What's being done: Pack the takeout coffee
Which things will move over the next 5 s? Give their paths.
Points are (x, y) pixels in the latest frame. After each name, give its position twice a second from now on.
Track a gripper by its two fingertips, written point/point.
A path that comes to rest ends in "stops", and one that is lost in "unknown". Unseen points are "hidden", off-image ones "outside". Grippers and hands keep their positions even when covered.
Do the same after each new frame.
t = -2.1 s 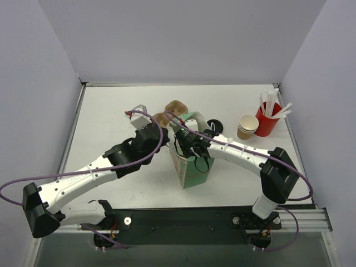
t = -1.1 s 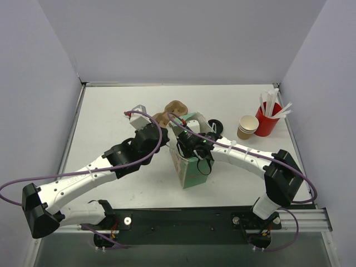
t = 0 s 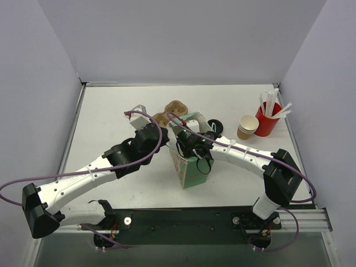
green paper bag: (191, 151) (191, 151) (191, 151) (191, 151) (191, 151) (191, 151) (191, 151) (188, 150) (185, 149) stops
robot's left gripper: (165, 129)/(166, 129) (165, 129)/(166, 129) (165, 130)/(166, 129) (165, 130)/(165, 130) (165, 131)/(165, 130) (165, 131)/(165, 131) (164, 131)/(165, 130) (164, 131)/(165, 130) (161, 132)/(161, 132) (155, 136)/(155, 136) (155, 137)/(155, 136)
robot's right gripper: (183, 159)/(196, 156) (183, 159)/(196, 156) (183, 158)/(196, 156) (183, 158)/(196, 156) (183, 159)/(197, 156) (183, 159)/(197, 156) (183, 160)/(197, 157) (179, 160)/(192, 157) (176, 160)/(189, 157) stops

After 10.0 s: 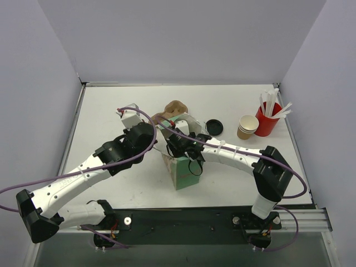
green paper bag: (182, 150) (182, 149) (181, 149) (182, 150) (182, 150) (183, 150) (185, 151) (187, 151) (190, 151) stops
robot's left gripper: (150, 132)/(150, 132) (149, 132)/(149, 132) (149, 133)/(149, 132) (149, 132)/(149, 132) (151, 131)/(151, 131) (151, 131)/(151, 131) (152, 131)/(153, 131) (157, 130)/(157, 130) (162, 128)/(162, 127) (163, 132)/(163, 132) (163, 132)/(163, 132)
robot's right gripper: (175, 159)/(188, 155) (174, 160)/(188, 155) (175, 159)/(188, 155) (176, 159)/(189, 155) (175, 158)/(189, 154) (176, 158)/(189, 154) (178, 159)/(191, 155) (179, 159)/(193, 155) (181, 159)/(195, 155) (183, 160)/(199, 155) (184, 162)/(200, 156)

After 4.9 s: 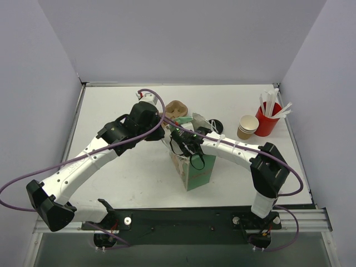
robot's left gripper: (163, 132)/(163, 132) (163, 132)/(163, 132) (163, 132)/(163, 132) (164, 129)/(166, 129) (161, 127)/(167, 126) (156, 135)/(163, 133) (162, 140)/(170, 138) (168, 139)/(172, 138) (171, 134)/(171, 134) stops

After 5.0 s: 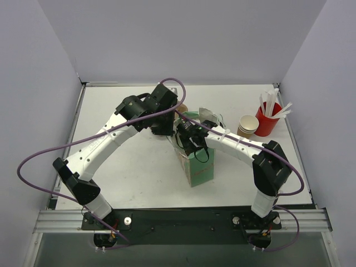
green paper bag: (195, 147) (195, 146) (196, 145) (196, 143) (195, 141) (196, 139) (196, 138) (197, 136) (196, 135) (195, 137) (192, 140)
robot's right gripper: (186, 159)/(205, 155) (185, 158)/(204, 155) (185, 158)/(205, 154) (186, 157)/(205, 153) (185, 154)/(204, 150) (185, 152)/(205, 148) (188, 150)/(207, 146) (188, 149)/(208, 146) (186, 148)/(206, 145) stops

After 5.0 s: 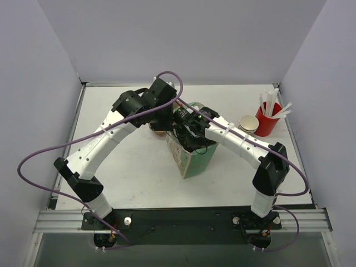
green paper bag: (192, 140) (191, 141) (192, 143) (193, 144) (190, 146) (186, 147) stops
robot's left gripper: (171, 129)/(171, 129) (171, 129)/(171, 129) (167, 132)/(167, 132) (168, 132)/(168, 132) (168, 132)/(174, 132) (169, 130)/(175, 129) (171, 129)/(175, 128) (165, 124)/(169, 124) (150, 128)/(157, 126) (151, 128)/(159, 126) (153, 129)/(157, 128)

